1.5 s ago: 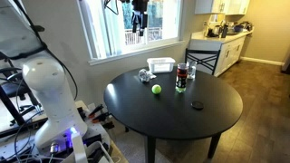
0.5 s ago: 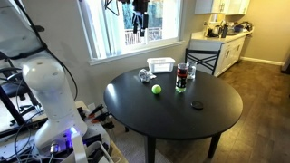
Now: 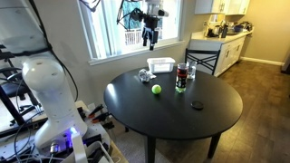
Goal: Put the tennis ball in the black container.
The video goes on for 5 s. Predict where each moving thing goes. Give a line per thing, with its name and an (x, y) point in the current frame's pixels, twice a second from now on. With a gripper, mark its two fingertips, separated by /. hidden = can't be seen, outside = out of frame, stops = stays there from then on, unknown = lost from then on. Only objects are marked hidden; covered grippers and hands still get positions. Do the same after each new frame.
gripper: (151, 50)/(145, 47) (156, 62)/(150, 58) (158, 69)/(152, 64) (163, 71)/(157, 66) (161, 71)/(155, 66) (161, 72)/(154, 67) (159, 75)/(153, 70) (155, 84)/(149, 80) (156, 80)/(149, 79) (157, 84)/(149, 82) (158, 85)/(150, 83)

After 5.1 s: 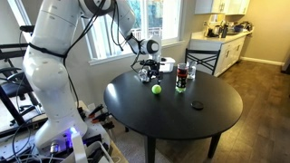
gripper: (158, 85)/(151, 83) (158, 87)/(151, 85) (158, 87)/(151, 85) (159, 85)/(151, 83) (160, 83)/(151, 83) (160, 87)/(151, 86) (162, 88)/(153, 86) (158, 88)/(149, 85) (159, 88)/(150, 85) (158, 89)/(149, 85) (157, 91)/(150, 87)

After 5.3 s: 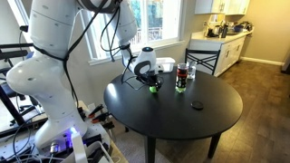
green tennis ball: (154, 88) (156, 80) (163, 70) (172, 64) (176, 59) (180, 56) (181, 60) (182, 63) (182, 63) (180, 58) (182, 61)
gripper: (157, 90)/(151, 87) (159, 82)/(153, 80) (167, 71)/(160, 70) (176, 64)/(168, 64) (182, 62)/(174, 63) (186, 52)/(178, 54) (188, 60)/(180, 61) (187, 64)/(180, 65) (186, 62)/(179, 63) (183, 57)/(176, 57) (186, 59)/(179, 59)

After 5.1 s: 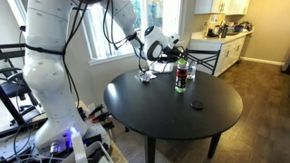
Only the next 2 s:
green tennis ball: (182, 61) (182, 68) stops

